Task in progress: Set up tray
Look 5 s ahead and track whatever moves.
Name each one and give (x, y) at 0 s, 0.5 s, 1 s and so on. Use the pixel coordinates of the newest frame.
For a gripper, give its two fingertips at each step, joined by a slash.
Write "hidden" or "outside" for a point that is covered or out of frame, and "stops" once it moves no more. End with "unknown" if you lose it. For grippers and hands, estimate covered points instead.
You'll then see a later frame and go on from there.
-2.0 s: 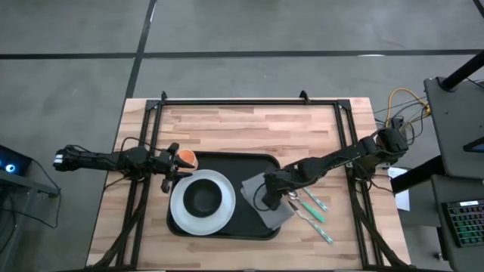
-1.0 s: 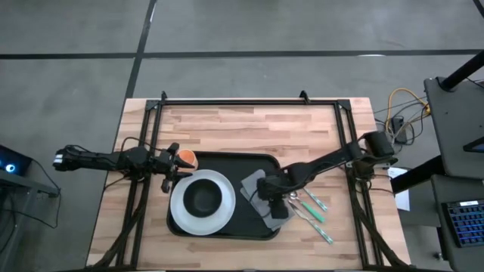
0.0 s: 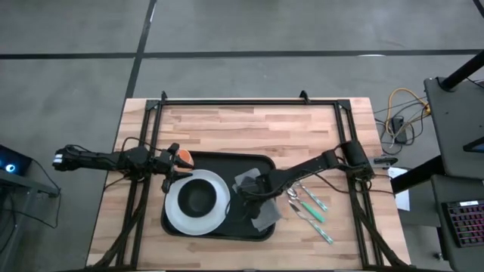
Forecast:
robot's right gripper: (253, 200)/(256, 197) (252, 202)/(254, 198) (255, 208)/(255, 198) (258, 210)/(255, 197) (253, 209)/(257, 198) (250, 207)/(256, 199) (244, 205)/(248, 195) (256, 210)/(255, 199) (256, 213)/(255, 201) (254, 213)/(256, 202) (252, 213)/(253, 202)

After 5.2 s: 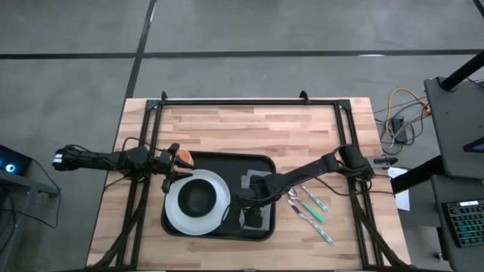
fork with patterned teal handle: (310, 193) (310, 193) (310, 193) (310, 193) (309, 193) (309, 193) (309, 193) (311, 193) (302, 192) (279, 195) (262, 196)
robot's right gripper: (249, 211)/(250, 200) (259, 211)/(264, 201) (279, 206)/(285, 196) (299, 202)/(307, 195) (306, 200)/(315, 194) (308, 199)/(315, 195) (312, 197)/(312, 197) (312, 195)/(312, 195) (303, 196)/(304, 196) (278, 209)/(278, 209) (257, 212)/(258, 212)

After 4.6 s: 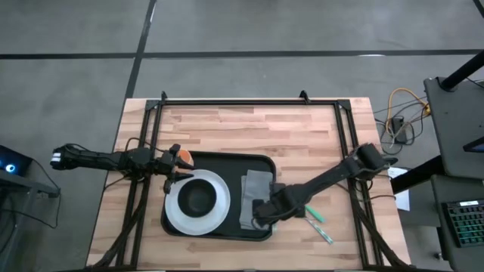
fork with patterned teal handle: (275, 196) (259, 196) (250, 195) (250, 195) (249, 196) (247, 198) (247, 199) (250, 200) (249, 200) (248, 201) (244, 200)
robot's right gripper: (273, 211)/(274, 211) (254, 209)/(255, 209) (248, 199)/(248, 199) (249, 199)/(250, 199) (248, 202)/(249, 202) (247, 207)/(248, 207) (244, 207)/(248, 207) (246, 206)/(251, 207) (245, 205)/(250, 205) (244, 205)/(249, 205) (239, 205)/(244, 205)

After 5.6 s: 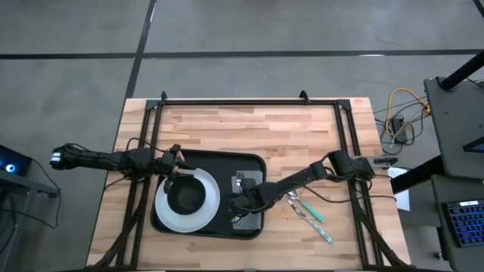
robot's right gripper: (235, 201)/(239, 201) (233, 200)/(238, 201) (239, 203)/(243, 204) (245, 201)/(249, 202) (247, 202)/(251, 203) (240, 203)/(244, 204) (240, 202)/(245, 202) (249, 199)/(253, 198) (264, 198)/(272, 194) (289, 194)/(299, 189) (299, 198)/(308, 194)

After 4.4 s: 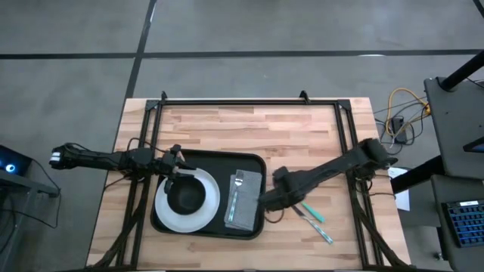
robot's right gripper: (284, 194)/(294, 189) (297, 198)/(305, 194) (300, 199)/(307, 194) (300, 206)/(307, 200) (298, 209)/(304, 203) (304, 217)/(310, 211) (305, 216)/(311, 210) (307, 215)/(313, 209) (292, 213)/(298, 209) (267, 211)/(274, 207) (240, 206)/(248, 202)

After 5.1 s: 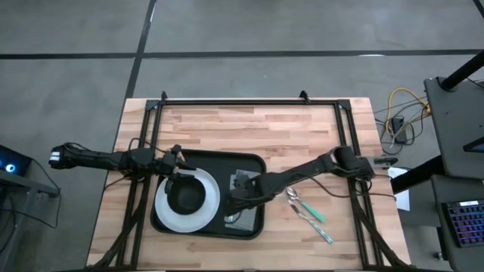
fork with patterned teal handle: (235, 196) (235, 196) (235, 196) (235, 196) (235, 196) (235, 197) (233, 200) (242, 202) stops
robot's right gripper: (237, 205)/(245, 203) (231, 202)/(239, 200) (231, 202)/(238, 201) (231, 202)/(237, 202) (233, 203)/(238, 202) (233, 202)/(234, 202) (232, 205)/(232, 205) (242, 209)/(243, 209) stops

